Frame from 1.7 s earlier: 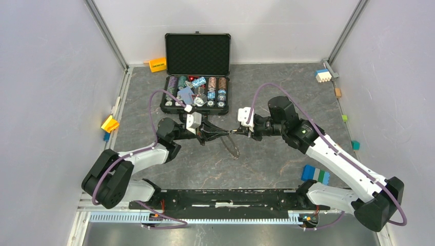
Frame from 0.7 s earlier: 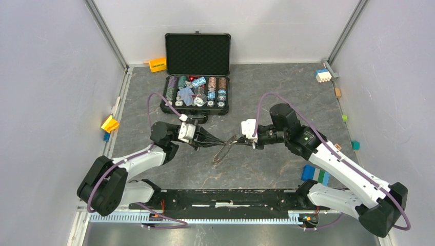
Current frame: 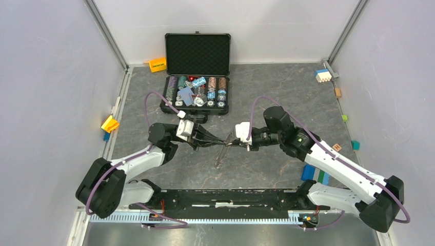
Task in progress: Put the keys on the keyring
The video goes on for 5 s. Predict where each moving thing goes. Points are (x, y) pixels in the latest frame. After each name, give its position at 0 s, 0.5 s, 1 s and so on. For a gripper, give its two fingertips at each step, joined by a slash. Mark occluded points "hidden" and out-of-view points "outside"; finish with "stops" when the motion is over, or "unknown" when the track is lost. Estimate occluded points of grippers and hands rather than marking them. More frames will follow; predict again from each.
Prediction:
small black-headed key: (234, 143) (232, 140) hidden hidden hidden (230, 148) hidden hidden hidden (230, 153) (229, 153)

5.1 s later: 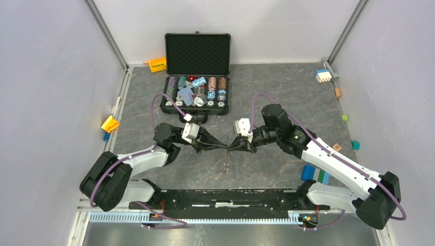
large flat metal keyring: (228, 158) (226, 156) (230, 152) (231, 150) (232, 149) (232, 148) (232, 150) (231, 151) (230, 152) (228, 149) (225, 149)
small black-headed key: (229, 153) (233, 150) (235, 146) (234, 145) (233, 145) (233, 144) hidden hidden hidden hidden hidden
robot's right gripper: (227, 149)/(227, 149) (230, 145)/(230, 145) (232, 143)/(232, 143) (233, 142)/(233, 142) (232, 143)/(232, 143) (232, 143)/(232, 143) (232, 143)/(232, 142) (236, 151)/(235, 141) (231, 154)/(229, 140) (229, 151)/(228, 142) (230, 144)/(230, 143)

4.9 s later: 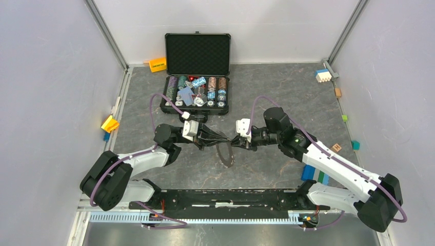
large flat metal keyring: (224, 149) (228, 149) (229, 151) (229, 152) (230, 154) (231, 154) (229, 152) (232, 148) (240, 139) (243, 135) (249, 138)
robot's left gripper: (229, 140)/(229, 140) (230, 140)/(230, 140) (230, 141)/(230, 141) (230, 142)/(230, 142) (230, 142)/(230, 142) (230, 142)/(230, 142) (230, 143)/(230, 143) (230, 139)/(230, 145) (224, 122)/(225, 141) (220, 111)/(224, 131) (219, 110)/(224, 130)
robot's right gripper: (230, 145)/(230, 143) (232, 143)/(232, 143) (234, 144)/(234, 144) (233, 143)/(233, 143) (234, 144)/(234, 144) (234, 144)/(234, 144) (234, 144)/(234, 144) (235, 139)/(235, 139) (245, 126)/(245, 126) (249, 125)/(249, 125) (268, 129)/(268, 129)

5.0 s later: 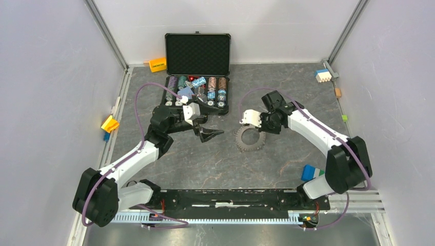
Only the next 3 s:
large flat metal keyring: (250, 139) (258, 142) stops
robot's left gripper: (219, 110)/(224, 130) (219, 111)/(224, 130) (220, 111)/(224, 131) (217, 110)/(223, 129) (197, 95)/(212, 108) (180, 96)/(197, 106) (159, 99)/(180, 104)
robot's right gripper: (270, 130)/(270, 130) (283, 140)/(283, 140) (288, 139)/(289, 136) (293, 140)/(297, 124) (303, 118)/(315, 103) (301, 104)/(320, 96) (296, 108)/(317, 101)

